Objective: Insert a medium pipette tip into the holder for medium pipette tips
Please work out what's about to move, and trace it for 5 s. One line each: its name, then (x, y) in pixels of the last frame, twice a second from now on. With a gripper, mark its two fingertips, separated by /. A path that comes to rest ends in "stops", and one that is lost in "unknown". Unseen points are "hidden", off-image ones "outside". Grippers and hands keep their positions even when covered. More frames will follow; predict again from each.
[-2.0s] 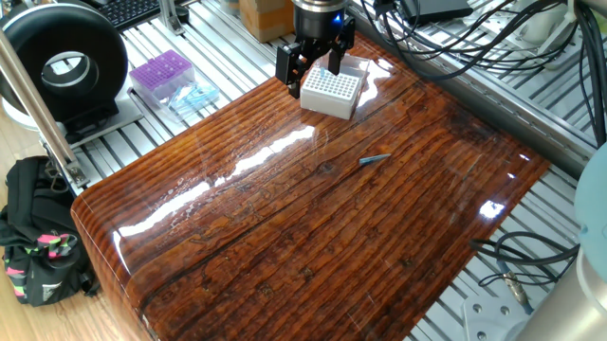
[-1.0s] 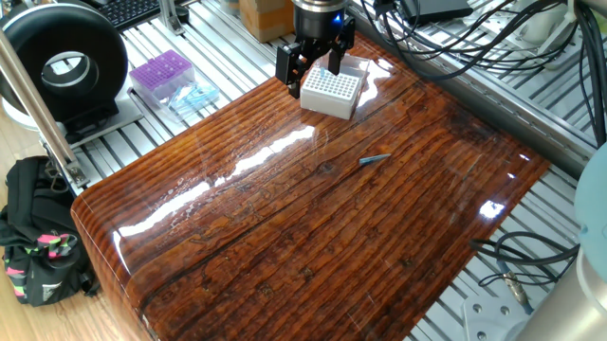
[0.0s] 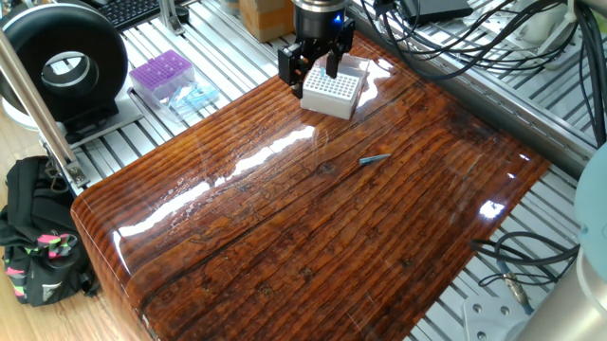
gripper: (312, 91)/(312, 91) (325, 88)/(325, 87) (328, 89)/(328, 89) (331, 95)/(332, 95) (351, 127)/(351, 127) (371, 120)/(372, 120) (373, 123)/(373, 123) (377, 119)/(377, 119) (384, 116)/(384, 115) (386, 120)/(386, 118) (383, 121)/(382, 119)

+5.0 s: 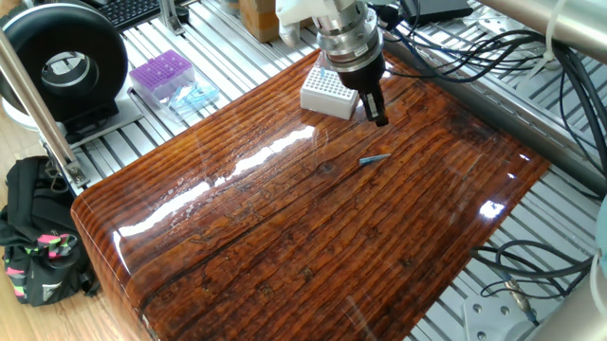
gripper: (381, 125)/(380, 120) (395, 123)/(394, 118) (387, 126)/(386, 120) (373, 127)/(371, 118) (372, 142)/(369, 131) (370, 147)/(367, 133) stops

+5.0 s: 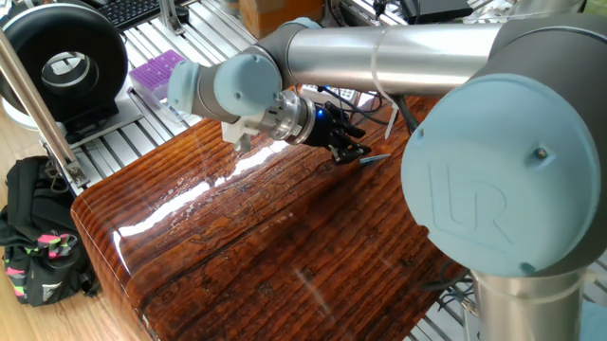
gripper: (372, 151)/(367, 134) (375, 155)/(369, 138) (371, 152)/(366, 136) (366, 155)/(360, 139) (373, 157)/(366, 142) (370, 155)/(364, 140) stops

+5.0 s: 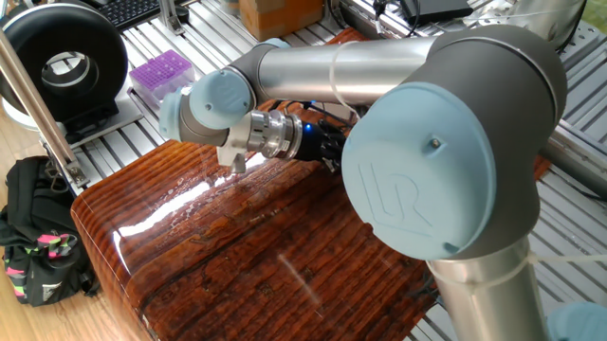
gripper: (367, 159)/(362, 145) (368, 161)/(363, 147) (369, 164)/(364, 150) (371, 164)/(365, 151) (371, 162)/(367, 153) (370, 160)/(369, 157) (369, 157)/(369, 157) (365, 148)/(365, 148) (356, 154)/(356, 154) (352, 159)/(352, 158) (355, 152)/(355, 152)

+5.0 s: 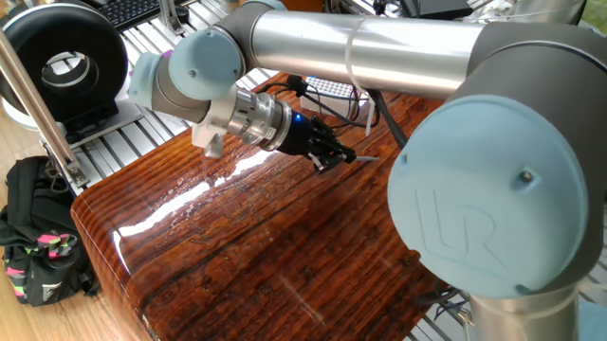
translucent blue pipette tip: (363, 159) (363, 152) (358, 132) (358, 132) (371, 113) (371, 113) (369, 119) (369, 120) (369, 120) (315, 133) (307, 124)
gripper: (354, 154)/(354, 153) (353, 146)/(353, 146) (350, 126)/(350, 126) (362, 108)/(362, 108) (361, 117)/(361, 116) (357, 118)/(357, 117) (352, 111)/(352, 111) (336, 112)/(336, 112) (326, 110)/(326, 110) (310, 123)/(310, 123) (299, 115)/(299, 115)

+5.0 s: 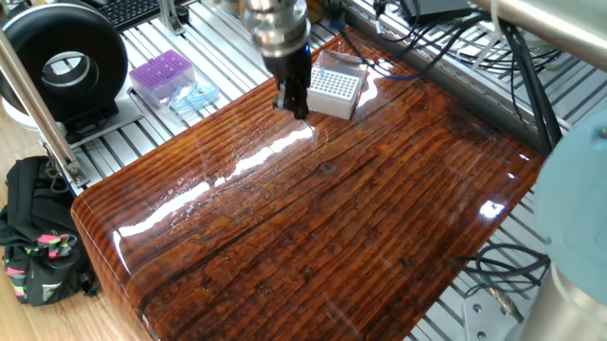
translucent blue pipette tip: (307, 124) (298, 112) (282, 84) (280, 78) (288, 70) (299, 61) (308, 55) (308, 55) (308, 55) (314, 53) (314, 53)
gripper: (300, 117)/(300, 117) (282, 89)/(283, 88) (275, 77)/(275, 77) (275, 67)/(276, 67) (289, 49)/(290, 48) (306, 45)/(306, 44) (307, 43)/(307, 43) (308, 41)/(308, 41) (312, 43)/(312, 43) (312, 42)/(312, 42) (320, 48)/(320, 48)

